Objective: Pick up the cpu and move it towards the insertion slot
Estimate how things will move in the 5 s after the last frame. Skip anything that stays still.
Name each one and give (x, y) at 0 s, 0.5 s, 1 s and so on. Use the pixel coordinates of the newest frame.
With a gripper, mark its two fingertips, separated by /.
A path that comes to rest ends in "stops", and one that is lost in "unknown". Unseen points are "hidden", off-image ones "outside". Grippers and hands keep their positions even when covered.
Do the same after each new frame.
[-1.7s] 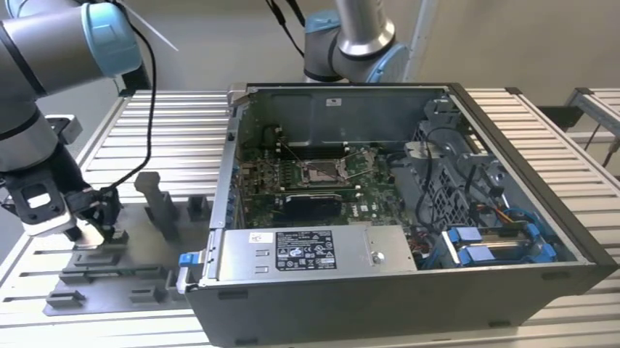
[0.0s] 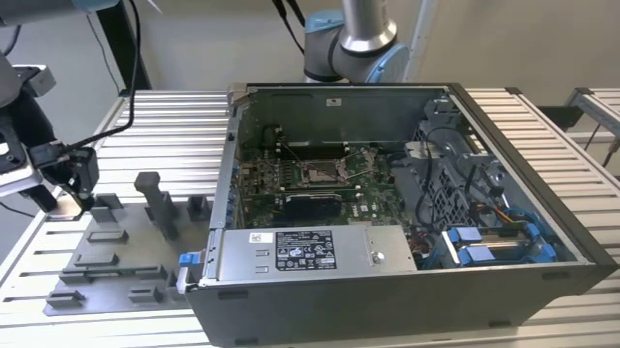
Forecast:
square silver CPU chip: (66, 208) (57, 197) (48, 186) (39, 175) (31, 164) (22, 153) (16, 145) (16, 144) (19, 143) (24, 141) (32, 139)
gripper: (65, 206)/(65, 206) (58, 196)/(58, 196) (50, 184)/(50, 184) (41, 171)/(41, 171) (32, 158)/(32, 158) (23, 144)/(23, 144) (21, 142)/(21, 142) (20, 140)/(20, 140) (22, 139)/(22, 139) (28, 137)/(28, 137) (36, 135)/(36, 135)

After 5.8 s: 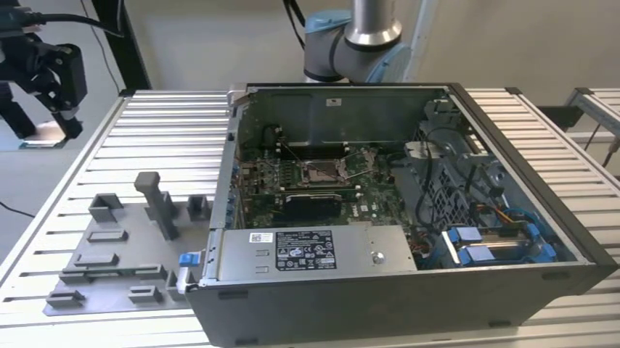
square silver CPU chip: (46, 135) (56, 133) (66, 130) (75, 128) (87, 126) (97, 123) (108, 121) (118, 118) (129, 116) (139, 114) (148, 112)
gripper: (51, 132)/(51, 132) (61, 130)/(61, 130) (71, 128)/(71, 128) (81, 125)/(81, 125) (92, 123)/(92, 123) (102, 121)/(102, 121) (112, 119)/(112, 119) (123, 117)/(123, 117) (133, 115)/(133, 115) (143, 113)/(143, 113) (153, 111)/(153, 111)

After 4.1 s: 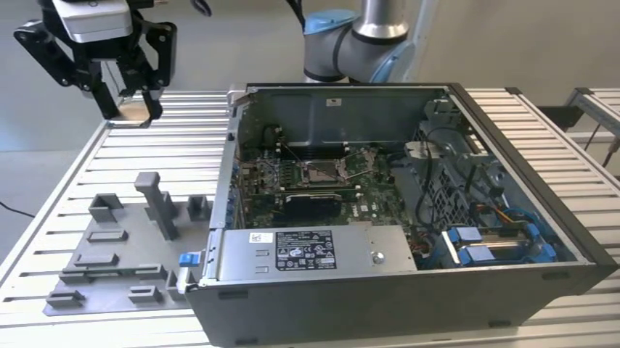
square silver CPU chip: (131, 115) (140, 113) (150, 111) (158, 109) (161, 107) (162, 106) (164, 104) (165, 103) (165, 101) stops
gripper: (135, 114)/(135, 114) (145, 113)/(145, 113) (155, 111)/(155, 111) (163, 109)/(163, 109) (168, 107)/(168, 107) (171, 105)/(171, 105) (171, 104)/(171, 104) (171, 102)/(171, 102) stops

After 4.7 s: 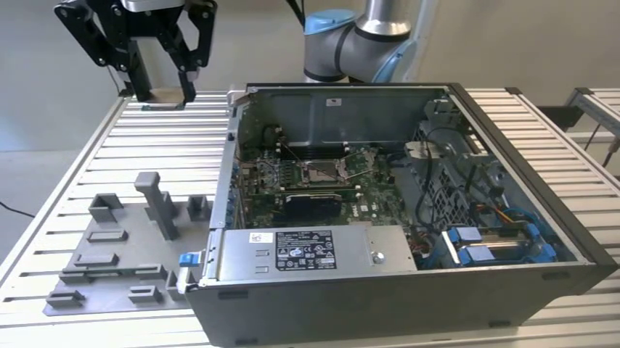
square silver CPU chip: (165, 99) (171, 98) (178, 97) (185, 96) (194, 95) (213, 94) (232, 94) (251, 93) (270, 93) (290, 93) (310, 94)
gripper: (170, 98)/(170, 98) (169, 97)/(169, 97) (169, 95)/(169, 95) (173, 95)/(173, 95) (188, 95)/(188, 95) (208, 95)/(208, 95) (228, 95)/(228, 95) (248, 95)/(248, 95) (267, 95)/(267, 95) (286, 96)/(286, 96) (305, 97)/(305, 97)

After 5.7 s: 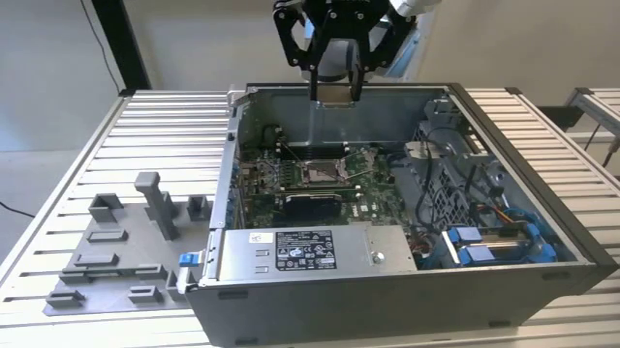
square silver CPU chip: (334, 96) (336, 97) (336, 100) (337, 105) (337, 111) (338, 117) (338, 121) (338, 120) (338, 120) (338, 118) (337, 115)
gripper: (327, 99)/(327, 99) (334, 100)/(334, 100) (334, 102)/(334, 102) (333, 109)/(333, 109) (334, 115)/(334, 115) (335, 121)/(335, 121) stops

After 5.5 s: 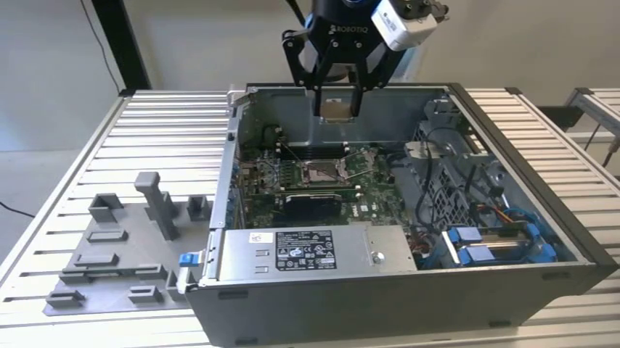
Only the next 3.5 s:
square silver CPU chip: (336, 112) (335, 107) (334, 102) (333, 98) (332, 95) (332, 92) (331, 88) (330, 86)
gripper: (334, 116)/(334, 116) (333, 111)/(333, 111) (332, 107)/(332, 107) (331, 102)/(331, 102) (330, 97)/(330, 97) (329, 93)/(329, 93) (328, 90)/(328, 90) (328, 88)/(328, 88)

